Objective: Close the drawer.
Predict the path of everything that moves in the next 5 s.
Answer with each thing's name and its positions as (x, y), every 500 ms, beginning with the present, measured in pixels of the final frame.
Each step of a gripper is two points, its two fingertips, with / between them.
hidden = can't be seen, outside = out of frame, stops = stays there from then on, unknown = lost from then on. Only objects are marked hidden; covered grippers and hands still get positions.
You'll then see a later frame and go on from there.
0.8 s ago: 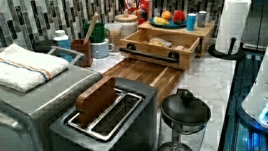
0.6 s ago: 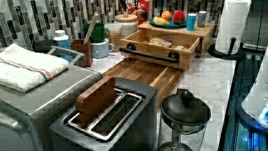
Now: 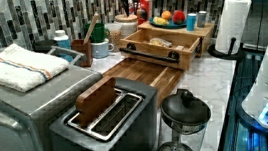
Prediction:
wooden drawer with black handle: (162, 48) (162, 48) (162, 48) (162, 48) (162, 48) (162, 48) (162, 48) (162, 48) (164, 47) (166, 45) (171, 41)
black robot gripper: (128, 17)/(135, 14) (126, 21)/(142, 18) (128, 29)/(137, 27) (134, 40)/(137, 39) (139, 53)/(141, 52) (142, 63)/(143, 62) (142, 67)/(144, 65) (141, 63)/(143, 62) (145, 61)/(147, 60) (149, 59)/(150, 58) (156, 53)/(158, 52)

